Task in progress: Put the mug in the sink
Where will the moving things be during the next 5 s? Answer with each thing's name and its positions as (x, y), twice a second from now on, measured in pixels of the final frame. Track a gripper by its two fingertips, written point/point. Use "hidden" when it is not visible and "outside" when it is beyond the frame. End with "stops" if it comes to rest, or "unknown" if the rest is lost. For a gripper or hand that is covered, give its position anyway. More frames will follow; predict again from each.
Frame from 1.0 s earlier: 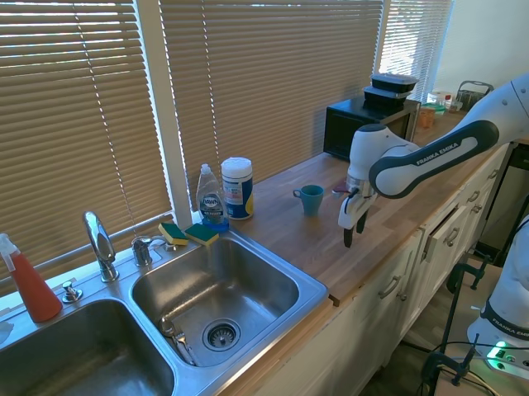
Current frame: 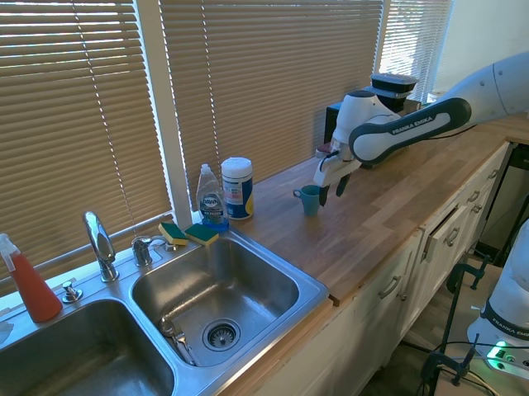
teal mug: (311, 200) (311, 200) (311, 200) (311, 200) (310, 200) (310, 201) (299, 202) (258, 225) (221, 261) (205, 290) (204, 300)
gripper: (335, 196)/(320, 205) (327, 183)/(307, 188) (332, 189)/(312, 193) (333, 198)/(314, 204) (330, 201)/(318, 205) (322, 205)/(318, 206) (308, 205)/(308, 205) (271, 218)/(271, 218) (228, 266)/(228, 266) (215, 292)/(215, 293) (215, 302)/(215, 303)

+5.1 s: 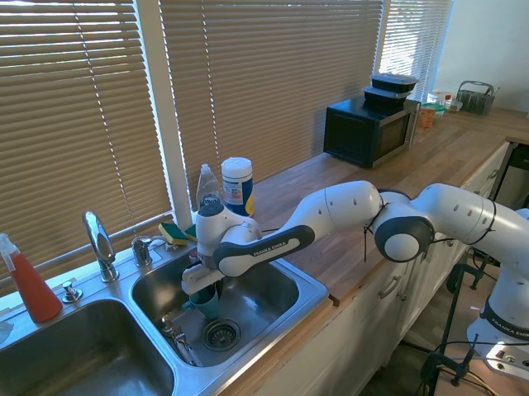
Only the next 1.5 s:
gripper: (215, 302)/(214, 302) (215, 301)/(215, 301) (218, 298)/(213, 301) (217, 283)/(204, 290)

